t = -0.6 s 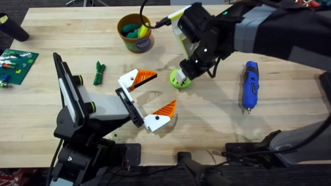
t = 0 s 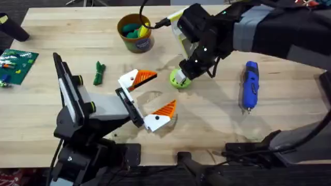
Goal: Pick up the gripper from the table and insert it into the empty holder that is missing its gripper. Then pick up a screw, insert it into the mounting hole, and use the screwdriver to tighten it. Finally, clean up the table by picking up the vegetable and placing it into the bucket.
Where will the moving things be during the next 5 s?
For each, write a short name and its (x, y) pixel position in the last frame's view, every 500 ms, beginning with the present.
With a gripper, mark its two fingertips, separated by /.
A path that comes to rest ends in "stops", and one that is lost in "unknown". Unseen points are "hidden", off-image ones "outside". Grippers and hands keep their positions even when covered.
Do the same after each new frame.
small black screw: (182, 84) hidden hidden hidden hidden hidden hidden hidden hidden hidden (180, 76)
right gripper: (179, 83)/(184, 82) (178, 85)/(183, 84) (177, 88)/(182, 85) (176, 89)/(181, 86) (175, 89)/(181, 86) (176, 90)/(181, 86) (176, 89)/(181, 86) (178, 88)/(182, 86) (179, 87)/(182, 85) (179, 86)/(182, 85) (179, 78)/(183, 76)

